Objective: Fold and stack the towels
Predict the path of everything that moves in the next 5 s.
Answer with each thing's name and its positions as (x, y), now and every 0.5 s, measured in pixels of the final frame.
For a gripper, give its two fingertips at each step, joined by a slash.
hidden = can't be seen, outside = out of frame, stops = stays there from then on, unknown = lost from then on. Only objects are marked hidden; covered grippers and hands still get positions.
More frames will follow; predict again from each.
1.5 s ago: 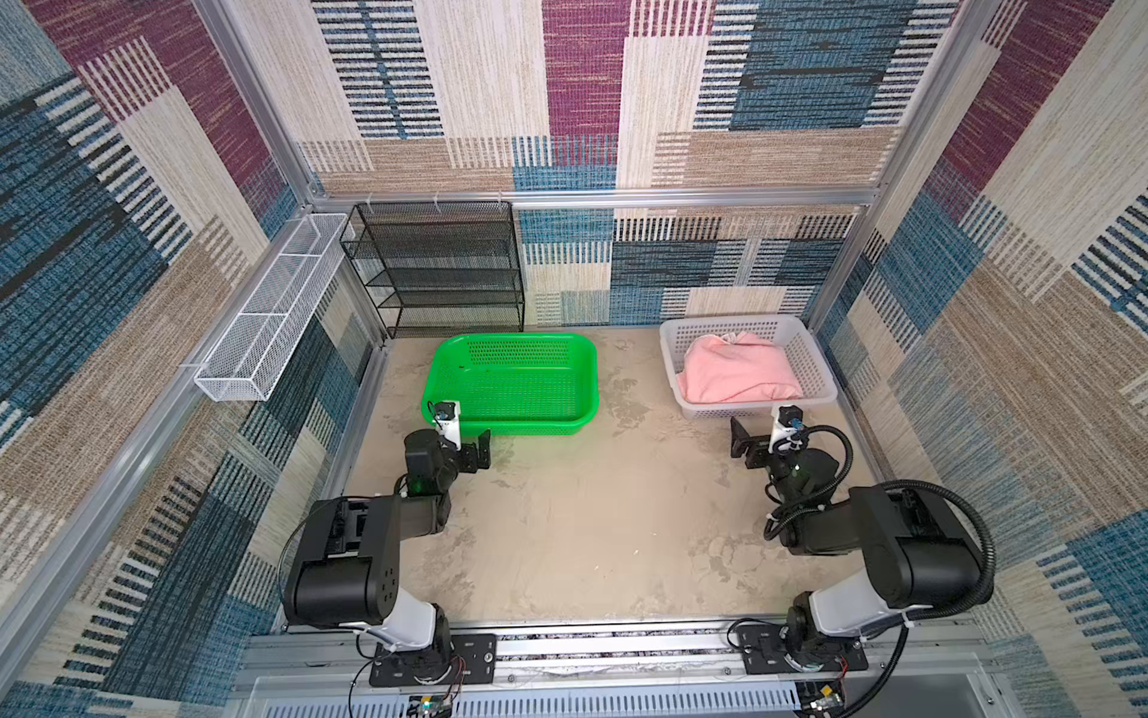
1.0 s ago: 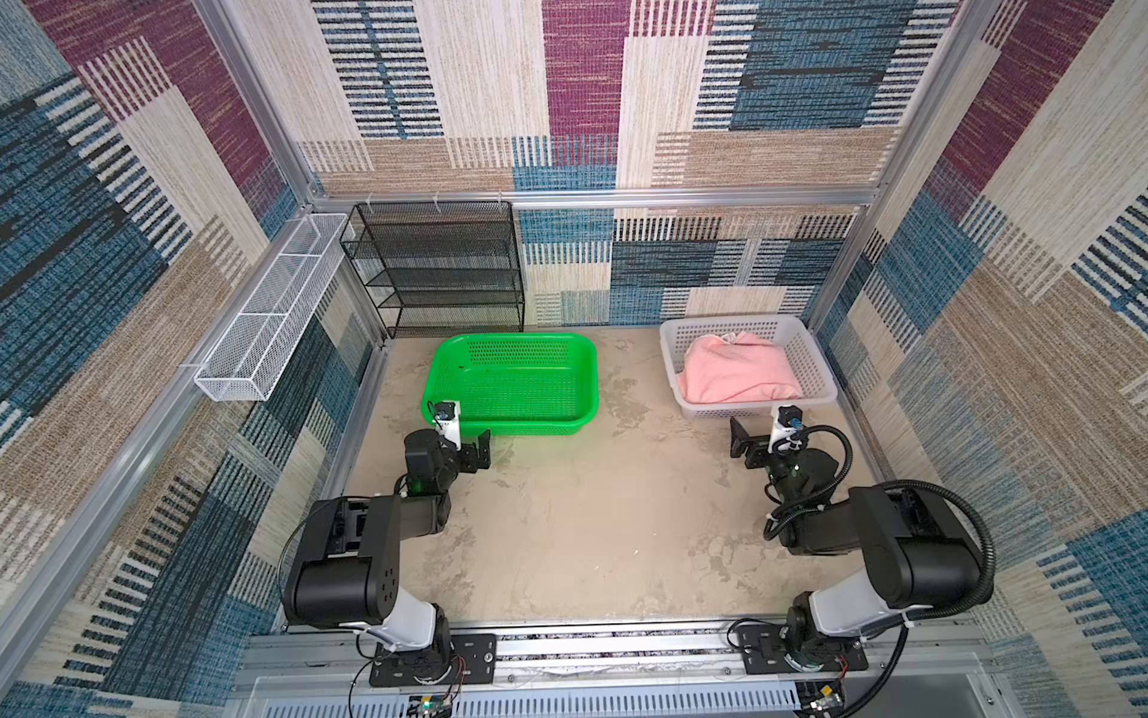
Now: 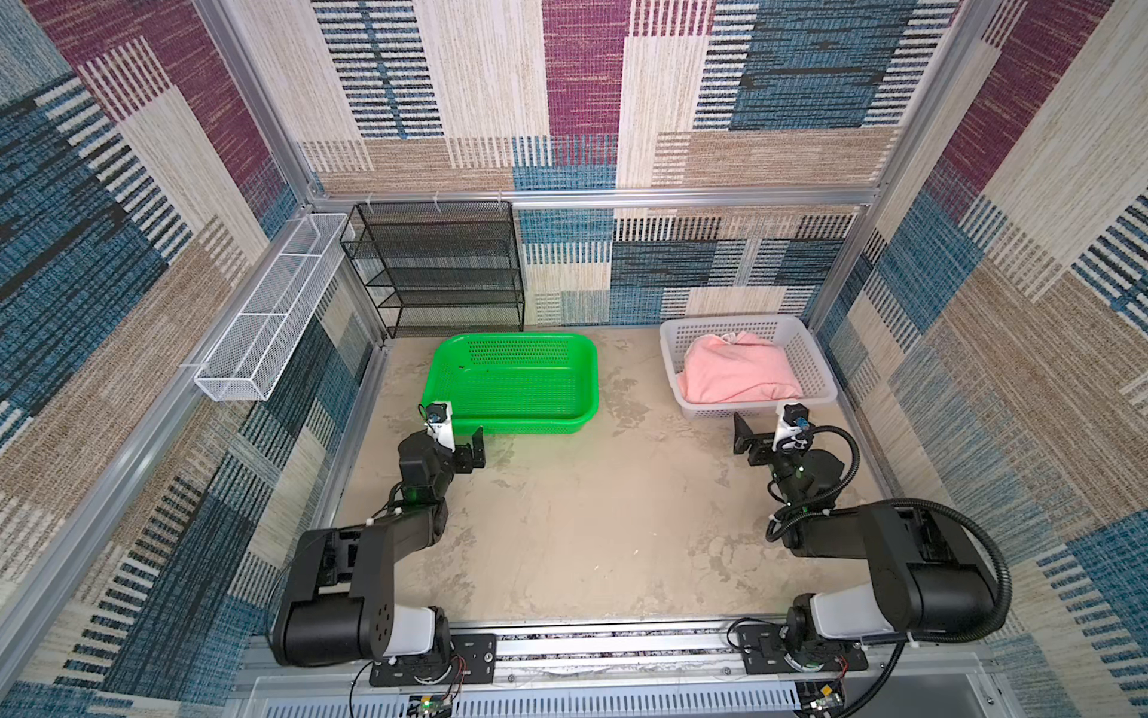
pink towel: (737, 370) (737, 370) (737, 370) (737, 370) (737, 370) (736, 370) (734, 370) (731, 366) (725, 345) (725, 351) (727, 364)
green plastic basket: (511, 382) (511, 382) (511, 382) (511, 382) (481, 382) (465, 383) (452, 385) (441, 386) stops
robot's left gripper: (435, 428)/(480, 429) (464, 412)/(510, 411) (567, 394)/(612, 402) (620, 409)/(662, 416) (588, 410)/(629, 413) (535, 411)/(578, 410) (556, 410)/(597, 411) (575, 401)/(615, 405) (564, 398)/(604, 404) stops
robot's right gripper: (738, 413)/(783, 409) (750, 396)/(796, 400) (749, 394)/(792, 404) (739, 400)/(780, 408) (737, 399)/(777, 407) (730, 376)/(770, 384) (730, 370)/(763, 381) (764, 352)/(766, 352) (764, 304)/(766, 304) (753, 314)/(755, 314) (725, 337)/(766, 340)

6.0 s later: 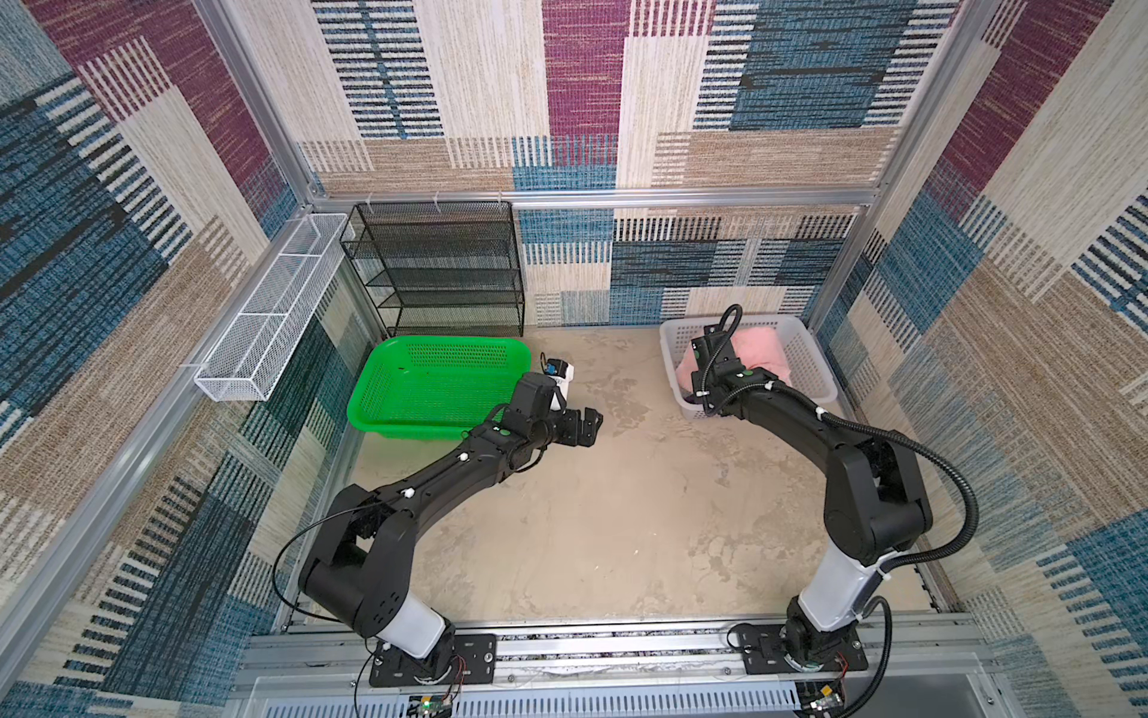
pink towel: (735, 359) (728, 335) (721, 310) (702, 310) (633, 404) (628, 395) (605, 395) stops
white plastic basket: (746, 364) (746, 364) (746, 364) (746, 364) (746, 364) (746, 364) (746, 364) (766, 360) (778, 358) stops
purple towel: hidden hidden hidden (741, 382) (741, 382) (741, 382) (741, 382) (763, 376) (778, 375) stops
robot's left gripper: (562, 412)/(601, 419) (562, 413)/(601, 420) (561, 413)/(601, 419) (544, 411)/(587, 416) (517, 411)/(563, 419) (515, 422)/(560, 429) (523, 426)/(567, 435) (535, 425)/(578, 433) (587, 425)/(625, 441) (633, 415)/(666, 441) (650, 416)/(675, 443)
robot's right gripper: (712, 380)/(726, 379) (752, 295)/(754, 295) (779, 244)/(781, 244) (716, 240)/(717, 239) (667, 331)/(668, 330) (618, 345)/(619, 344) (607, 369)/(643, 361) (629, 386)/(667, 379) (660, 362)/(701, 358) (724, 369)/(770, 377) (733, 384)/(779, 394)

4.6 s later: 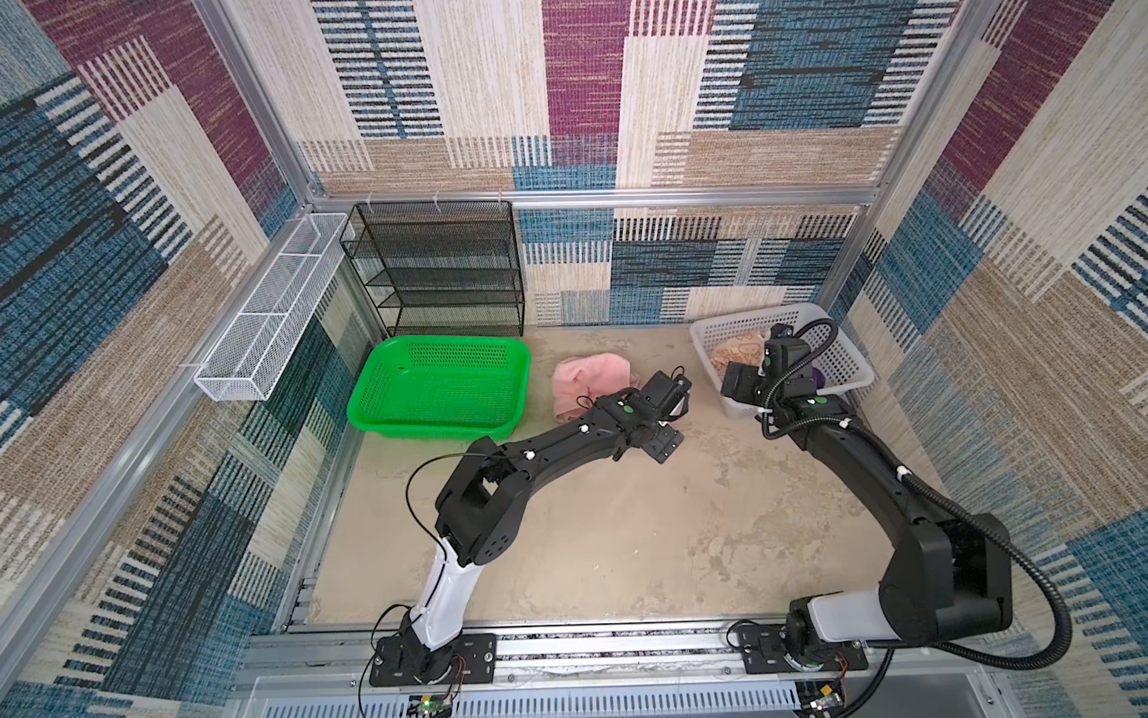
pink towel: (605, 395) (605, 395) (605, 395) (610, 400) (637, 423) (650, 441) (654, 450) (649, 449) stops
robot's left gripper: (637, 414)/(669, 442) (651, 416)/(674, 442) (653, 414)/(666, 429) (660, 417)/(662, 419) (655, 377)/(657, 379) (646, 370)/(648, 372) (633, 365)/(635, 367) (616, 380)/(619, 382) (577, 404)/(580, 405) stops
robot's right gripper: (729, 373)/(775, 383) (732, 383)/(778, 394) (734, 385)/(781, 395) (732, 385)/(777, 394) (710, 385)/(752, 383) (658, 399)/(691, 379) (670, 423)/(695, 416) (670, 442)/(693, 437) (658, 461)/(675, 456) (651, 475)/(671, 470) (667, 471)/(681, 468)

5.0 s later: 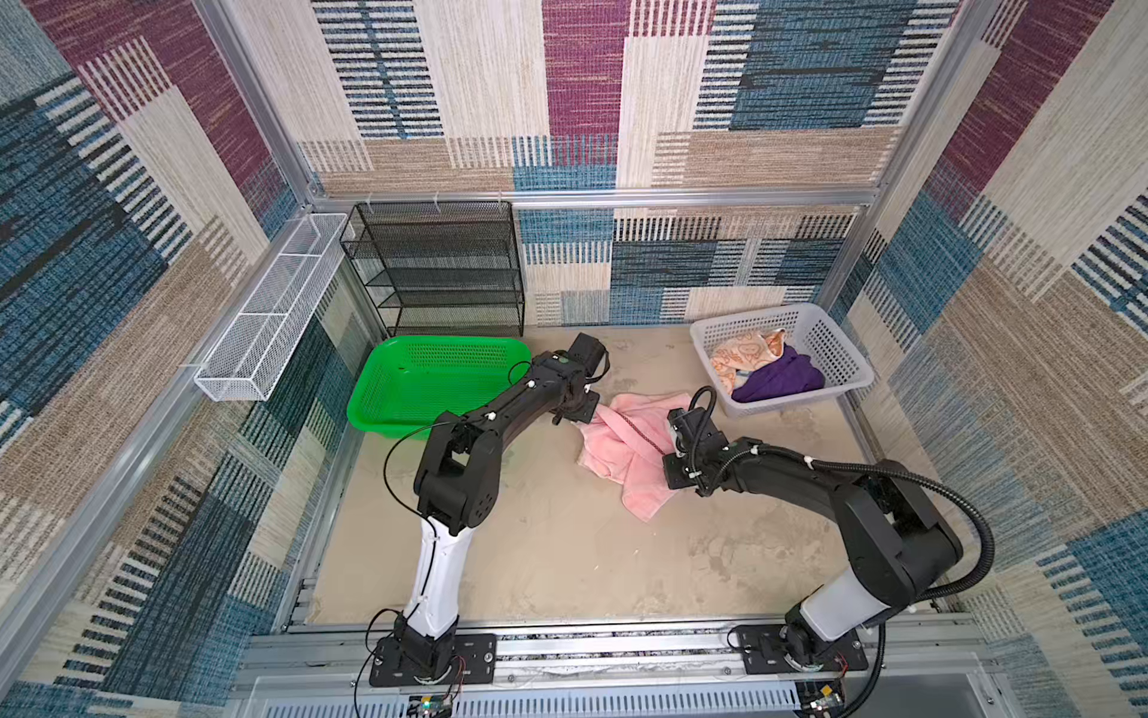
pink towel: (644, 449) (649, 447) (655, 445) (661, 426) (667, 381) (665, 374) (663, 381) (658, 377) (643, 376) (625, 389) (623, 410)
robot's left gripper: (573, 411)/(576, 412) (574, 409)/(577, 410) (578, 406)/(580, 407) (582, 351)/(585, 352) (570, 302)/(573, 303) (547, 292)/(551, 294) (513, 319)/(516, 322) (538, 279)/(542, 280) (539, 242)/(543, 243) (532, 261)/(535, 262) (547, 315)/(550, 316)
robot's right gripper: (667, 471)/(681, 468) (680, 469)/(690, 468) (691, 443)/(693, 443) (708, 348)/(710, 348) (755, 272)/(757, 271) (798, 256)/(800, 255) (823, 263)/(825, 261) (780, 226)/(782, 225) (719, 222)/(721, 221) (684, 249)/(685, 249) (684, 305)/(685, 305)

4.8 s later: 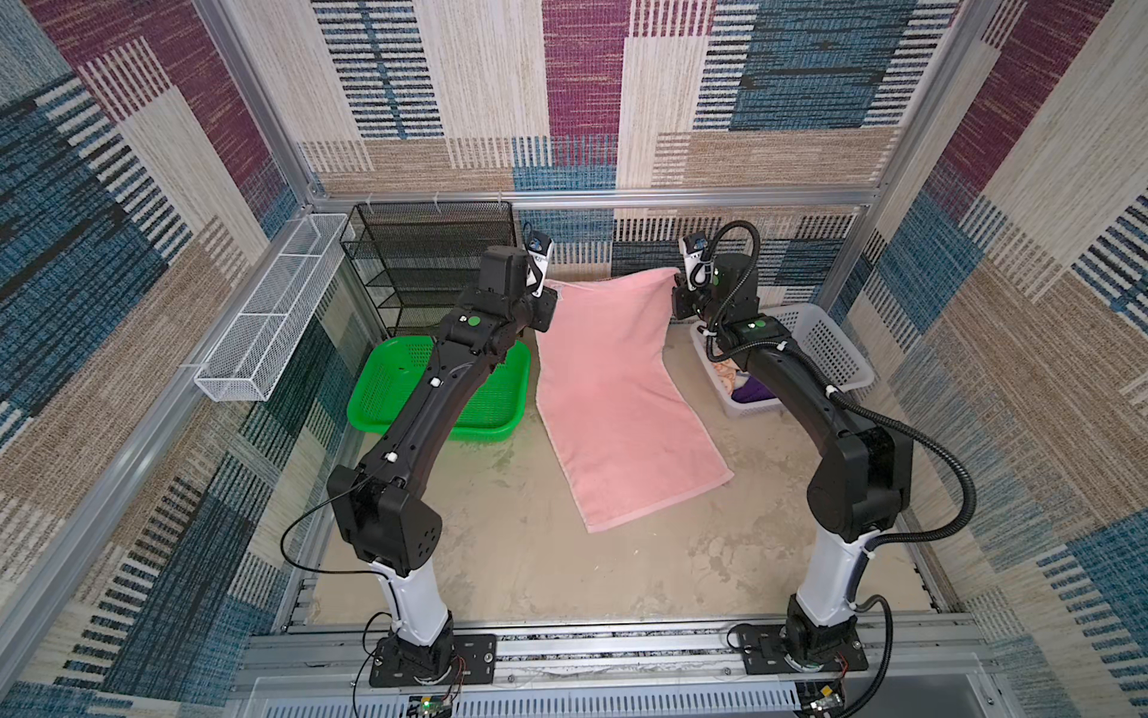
pink towel: (621, 398) (628, 427) (640, 447) (639, 447) (638, 448) (638, 450) (641, 453) stops
robot's left gripper: (538, 290)/(541, 292) (559, 354)/(562, 355) (579, 418)/(581, 419) (592, 453)/(594, 454) (591, 466)/(594, 467) (602, 496)/(604, 497) (604, 507)/(608, 510) (570, 493)/(610, 517) (542, 444)/(583, 448) (545, 424)/(577, 425) (536, 428)/(564, 429)
robot's right gripper: (679, 276)/(680, 276) (704, 343)/(705, 343) (716, 410)/(718, 410) (712, 463)/(713, 463) (730, 455)/(731, 455) (718, 477)/(737, 481) (707, 449)/(743, 458) (697, 448)/(734, 454) (679, 403)/(716, 406) (657, 361)/(688, 361) (656, 366)/(682, 365)

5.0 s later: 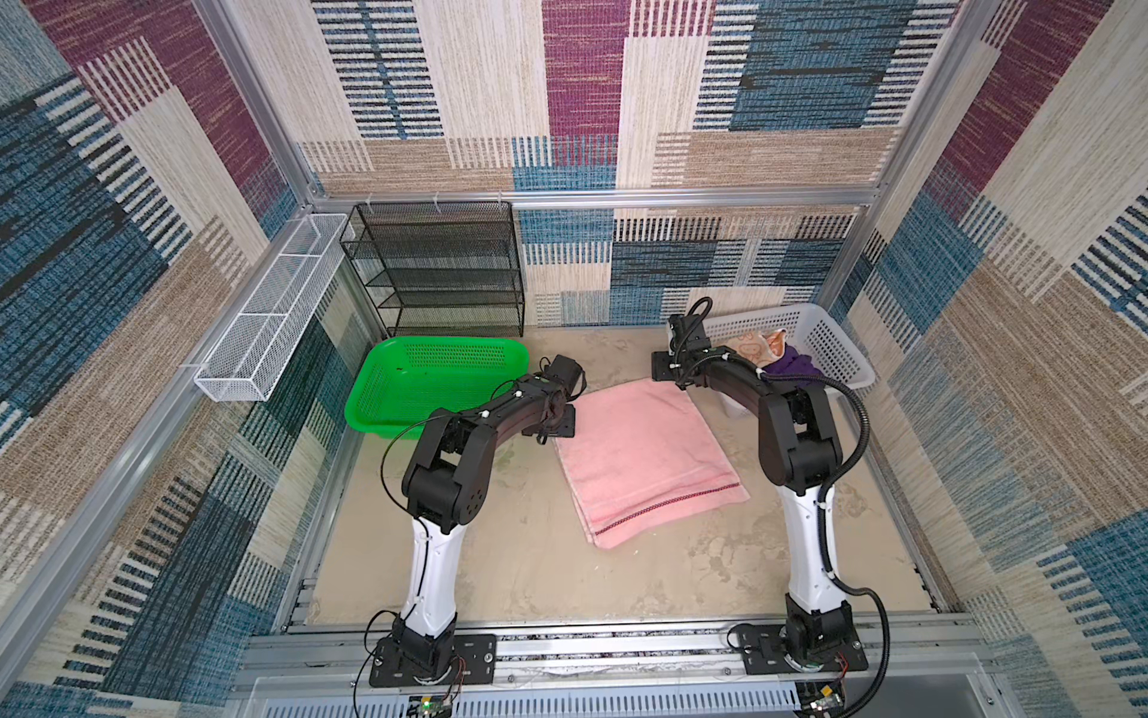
pink towel: (644, 458) (642, 454) (642, 452) (642, 452) (637, 445) (628, 428) (627, 433) (630, 449) (634, 458) stops
robot's left gripper: (536, 428)/(564, 429) (541, 417)/(566, 417) (536, 401)/(570, 399) (554, 399)/(563, 398) (558, 383)/(560, 383) (545, 363)/(547, 363) (554, 381)/(556, 381) (560, 416)/(562, 416) (566, 457)/(568, 457) (563, 474)/(572, 476) (547, 476)/(565, 483)
robot's right gripper: (656, 366)/(682, 365) (663, 373)/(681, 372) (671, 374)/(672, 374) (671, 377)/(672, 377) (667, 367)/(668, 367) (674, 340)/(675, 340) (683, 369)/(684, 369) (697, 404)/(698, 404) (700, 447)/(701, 448) (700, 456)/(710, 458) (705, 449)/(728, 454)

